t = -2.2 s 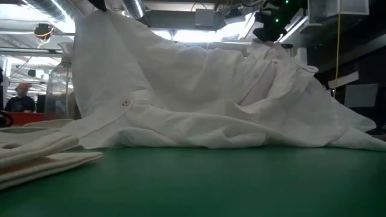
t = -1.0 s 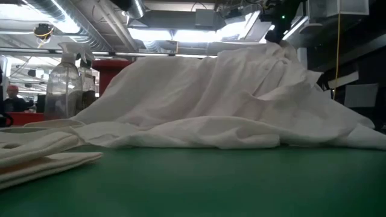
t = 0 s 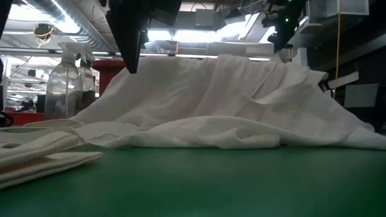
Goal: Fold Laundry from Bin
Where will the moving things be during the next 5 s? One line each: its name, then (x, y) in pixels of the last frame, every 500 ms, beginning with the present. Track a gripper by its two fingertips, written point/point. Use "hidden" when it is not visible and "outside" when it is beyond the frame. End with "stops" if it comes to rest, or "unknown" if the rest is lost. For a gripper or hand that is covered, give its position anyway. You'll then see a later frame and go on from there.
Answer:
white button-up shirt: (228, 105) (228, 105) (228, 105) (228, 105) (228, 105) (214, 101) (190, 87) (190, 86) (201, 93) (212, 100) (220, 106)
robot's left gripper: (133, 74)/(131, 71) (150, 72)/(149, 66) (134, 111)/(131, 109) (136, 141)/(135, 144) (140, 146)/(140, 146) (125, 71)/(125, 71) outside outside (108, 20)/(109, 19) (120, 24)/(124, 20) (128, 9)/(132, 0)
robot's right gripper: (277, 55)/(280, 52) (285, 61)/(286, 59) (272, 41)/(272, 40) (290, 22)/(287, 27) (332, 35)/(322, 39) (365, 80)/(354, 81) (364, 77)/(350, 79) (357, 76)/(343, 78) (326, 75)/(316, 74) (299, 71)/(291, 67) (287, 98)/(281, 94)

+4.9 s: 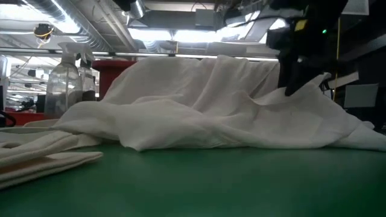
white button-up shirt: (220, 106) (220, 105) (220, 104) (220, 103) (220, 103) (219, 102) (216, 99) (191, 96) (173, 99) stops
robot's left gripper: (128, 12)/(133, 3) (132, 8)/outside (123, 61)/(127, 57) (157, 114)/(164, 118) (174, 129)/(183, 132) (165, 158)/(172, 162) (132, 139)/(132, 139) outside (0, 62)/(0, 62) (8, 63)/(8, 63) (24, 66)/(24, 66)
robot's right gripper: (287, 95)/(281, 90) (274, 82)/(273, 82) (259, 63)/(259, 63) (253, 65)/(253, 65) (253, 66)/(253, 66) (251, 64)/(251, 64) (254, 66)/(254, 66) (261, 73)/(261, 73) (250, 68)/(250, 68) (254, 68)/(252, 64) (263, 72)/(258, 67)

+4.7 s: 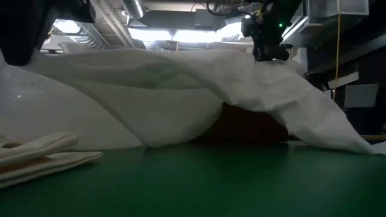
white button-up shirt: (172, 99) (172, 101) (175, 99) (172, 102) (172, 102) (172, 102) (172, 102) (172, 102) (174, 102) (171, 90) (169, 78)
robot's left gripper: (15, 65)/(15, 65) (26, 66)/(26, 66) (19, 63)/(19, 63) (25, 61)/(25, 61) (25, 60)/(25, 60) (26, 59)/(26, 59) (27, 59)/(27, 59) (28, 58)/(28, 58) (20, 55)/(20, 55) outside outside
robot's right gripper: (257, 68)/(254, 61) (268, 70)/(262, 64) (268, 25)/(264, 20) (313, 22)/(308, 26) (376, 78)/(364, 80) outside/(379, 128) outside outside outside outside outside

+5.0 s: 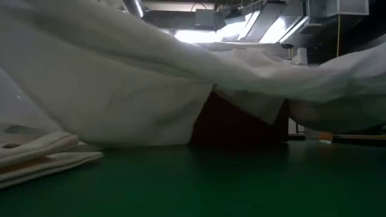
white button-up shirt: (169, 78) (181, 63) (193, 78) (195, 96) (196, 113) (196, 130) stops

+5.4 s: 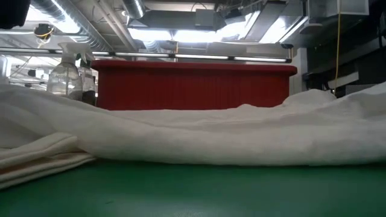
robot's left gripper: outside outside outside outside outside outside/(4, 124) (24, 124)/(34, 122) outside outside (53, 19)/(53, 19) (132, 18)/(139, 9)

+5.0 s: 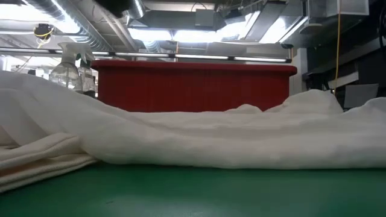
white button-up shirt: (193, 130) (193, 130) (193, 130) (193, 130) (193, 130) (195, 129) (221, 107) (226, 103) (226, 103) (221, 100) (211, 93)
robot's left gripper: (126, 19)/(132, 11) (177, 32)/(186, 24) (180, 35)/(190, 27) (182, 31)/(192, 22) (185, 29)/(195, 19) (164, 28)/(170, 11) (121, 31)/(116, 13) (31, 36)/(9, 22) (15, 94)/outside (8, 97)/(8, 97) (5, 7)/(5, 7)
robot's right gripper: outside outside outside outside outside/(377, 101) (385, 98)/(383, 97) outside outside outside outside outside

